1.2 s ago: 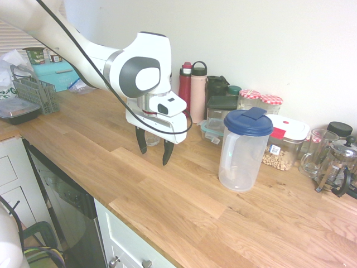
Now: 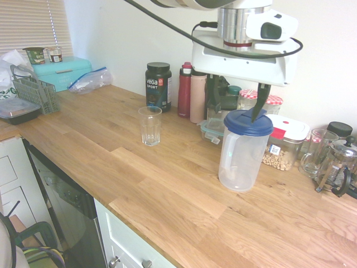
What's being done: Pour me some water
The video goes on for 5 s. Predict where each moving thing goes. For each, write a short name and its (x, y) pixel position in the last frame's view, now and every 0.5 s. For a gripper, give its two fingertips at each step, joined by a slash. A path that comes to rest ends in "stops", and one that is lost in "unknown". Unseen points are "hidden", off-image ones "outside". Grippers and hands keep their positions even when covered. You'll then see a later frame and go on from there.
clear plastic pitcher with blue lid: (244, 150) (244, 150) (244, 150) (244, 150) (243, 150) (242, 135) (219, 122) (184, 113) (168, 108) (175, 108) (177, 109)
gripper: (253, 119)/(221, 111) (245, 144)/(213, 133) (245, 148)/(216, 137) (242, 150)/(221, 142) (236, 149)/(226, 145) (238, 132)/(235, 132) (235, 109)/(231, 109) (197, 94)/(195, 95) (180, 84)/(178, 85) (186, 82)/(184, 83) (183, 83)/(181, 83)

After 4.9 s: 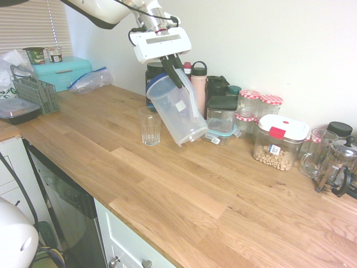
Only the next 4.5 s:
clear plastic pitcher with blue lid: (176, 108) (181, 112) (187, 102) (202, 90) (224, 101) (231, 126) (230, 148) (232, 152) (237, 150) (241, 149)
gripper: (183, 81)/(181, 82) (186, 85)/(185, 86) (189, 79)/(188, 80) (210, 51)/(208, 51) (250, 69)/(247, 69) (240, 116)/(237, 116) (228, 144)/(225, 144) (224, 150)/(221, 149) (234, 147)/(231, 146) (232, 151)/(229, 150)

